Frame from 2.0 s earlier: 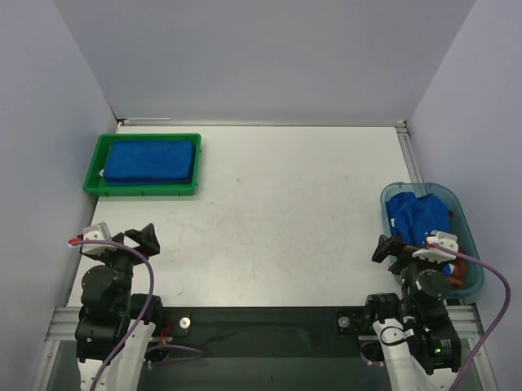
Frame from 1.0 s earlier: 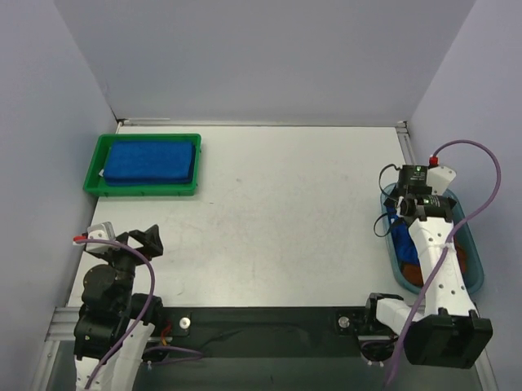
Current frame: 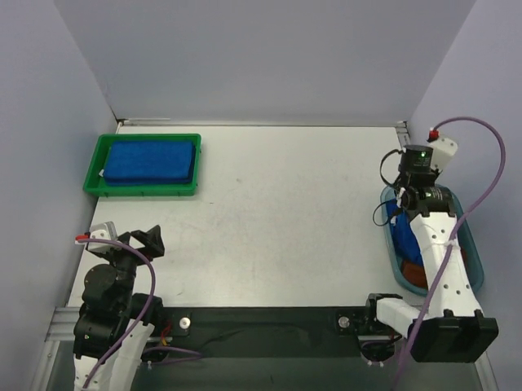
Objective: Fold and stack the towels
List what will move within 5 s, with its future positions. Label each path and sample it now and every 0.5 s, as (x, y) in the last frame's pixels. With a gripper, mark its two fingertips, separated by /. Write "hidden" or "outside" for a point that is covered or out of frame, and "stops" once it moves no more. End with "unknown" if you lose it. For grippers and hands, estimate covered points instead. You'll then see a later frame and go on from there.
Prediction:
blue towel: (414, 209) (345, 137) (278, 185) (271, 233) (271, 233) (273, 235) (280, 226) (291, 225) (296, 226) (295, 226) (287, 232)
robot's left gripper: (129, 232)/(158, 224) (129, 232)/(158, 224) (132, 231)/(160, 224) (149, 216)/(175, 209) (168, 220)/(193, 211) (170, 224)/(195, 216) (174, 226)/(199, 218) (190, 232)/(214, 225) (229, 210)/(254, 207) (270, 210)/(286, 209) (263, 226)/(263, 226)
robot's right gripper: (411, 179)/(412, 179) (356, 73)/(356, 73) (301, 191)/(303, 190) (310, 239)/(330, 237) (247, 215)/(258, 206) (245, 218)/(245, 217) (264, 191)/(266, 190) (291, 209)/(296, 209) (305, 210)/(310, 211) (304, 212)/(309, 213) (310, 216)/(314, 217)

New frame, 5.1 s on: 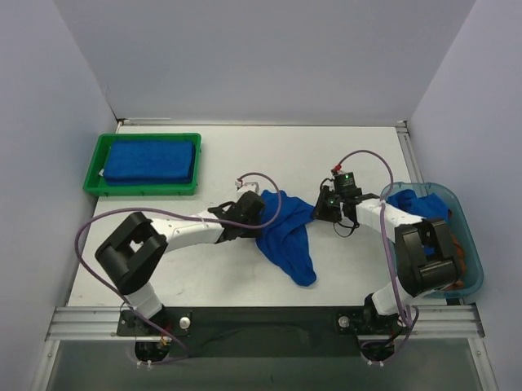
blue towel: (286, 233) (273, 248) (266, 245) (266, 245) (266, 245) (271, 243) (277, 239) stops
robot's left gripper: (257, 230)/(257, 230) (233, 249)/(247, 248) (209, 224)/(226, 220) (217, 217)/(234, 215) (218, 216)/(235, 215) (220, 213)/(237, 211) (230, 208)/(245, 205) (247, 200)/(251, 200) (228, 198)/(234, 198) (215, 205)/(234, 202) (228, 205)/(242, 204)
robot's right gripper: (313, 216)/(316, 217) (316, 218)/(322, 219) (289, 211)/(298, 211) (288, 221)/(295, 220) (292, 219)/(293, 219) (295, 218)/(295, 218) (308, 214)/(308, 214) stops

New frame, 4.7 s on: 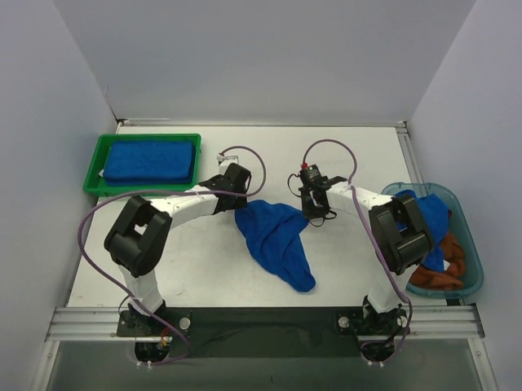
blue towel: (275, 239) (276, 239) (275, 239) (275, 234) (280, 212) (286, 190) (292, 168) (288, 165) (285, 163) (281, 161) (283, 154)
robot's left gripper: (226, 203)/(241, 201) (232, 203)/(245, 202) (239, 202)/(239, 202) (230, 192)/(230, 192) (217, 100)/(217, 100) (198, 97)/(198, 97) (198, 74)/(198, 74) (218, 75)/(218, 75) (223, 93)/(223, 93) (219, 102)/(219, 102) (186, 64)/(186, 64)
robot's right gripper: (308, 218)/(308, 218) (307, 218)/(307, 218) (308, 218)/(308, 218) (311, 196)/(311, 196) (335, 105)/(335, 105) (377, 94)/(377, 94) (389, 74)/(389, 74) (338, 83)/(338, 83) (334, 97)/(334, 97) (342, 102)/(342, 102) (394, 67)/(394, 67)

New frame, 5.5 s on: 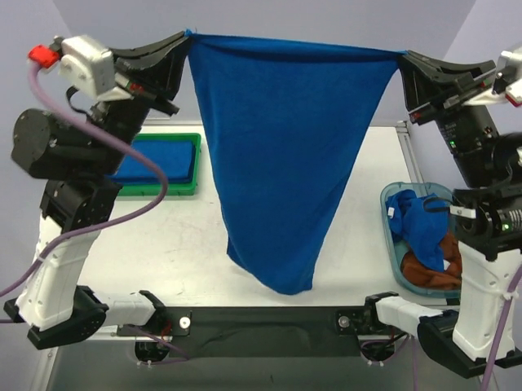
blue towel: (285, 147) (279, 172) (274, 194) (273, 202) (273, 207) (272, 212) (272, 212) (275, 214) (276, 217) (276, 219) (275, 222)
robot's left gripper: (185, 33)/(185, 33) (226, 95)/(226, 95) (226, 111)/(226, 111) (224, 135)/(224, 135) (212, 145)/(235, 144) (252, 185)/(274, 189) (250, 216)/(270, 217) (251, 215)/(271, 214) (241, 220)/(265, 220) (230, 259)/(241, 259) (236, 265)/(240, 265)
robot's right gripper: (403, 42)/(403, 42) (339, 94)/(339, 94) (325, 117)/(325, 117) (320, 134)/(320, 134) (316, 163)/(328, 164) (313, 226)/(317, 227) (309, 249)/(309, 249) (323, 268)/(323, 268) (324, 247)/(328, 248) (314, 248)/(317, 249) (314, 256)/(317, 257)

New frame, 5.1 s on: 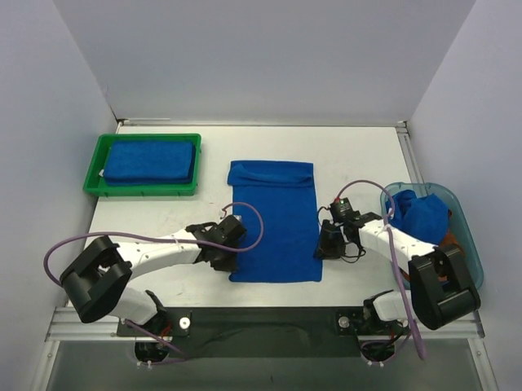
robot's left gripper: (231, 270)/(235, 270) (220, 230)/(245, 226) (222, 166)/(241, 157) (226, 166)/(243, 160) (230, 169)/(245, 165) (233, 172)/(242, 170) (235, 178)/(235, 178) (216, 207)/(232, 202) (219, 197)/(236, 184) (226, 201)/(239, 190) (228, 204)/(233, 199)
robot's right gripper: (315, 256)/(318, 257) (309, 204)/(326, 211) (310, 163)/(322, 174) (308, 168)/(315, 176) (305, 171)/(311, 178) (305, 175)/(306, 175) (306, 179)/(306, 179) (308, 199)/(308, 199) stops

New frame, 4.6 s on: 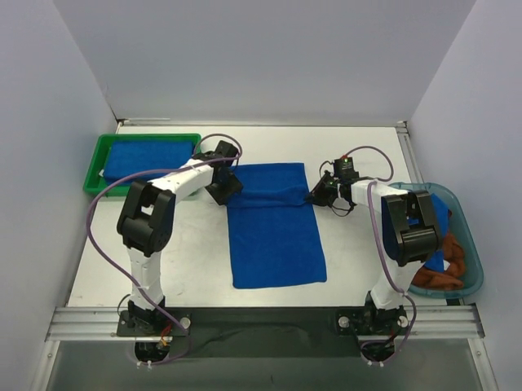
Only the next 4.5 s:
blue towel: (273, 226) (273, 226) (273, 226) (273, 226) (273, 226) (273, 226) (275, 226) (274, 236) (273, 231) (272, 211)
robot's left gripper: (226, 203)/(238, 193) (227, 204)/(232, 200) (221, 221)/(228, 215) (225, 215)/(235, 207) (229, 210)/(231, 208) (227, 198)/(227, 198) (231, 175)/(231, 175) (223, 256)/(223, 256) (230, 246)/(230, 246) (232, 210)/(232, 210)
robot's right gripper: (306, 200)/(306, 200) (306, 200)/(306, 200) (307, 202)/(307, 202) (307, 203)/(307, 203) (307, 203)/(307, 203) (308, 192)/(308, 192) (321, 168)/(321, 168) (324, 250)/(324, 250) (318, 250)/(318, 250) (316, 218)/(316, 218)

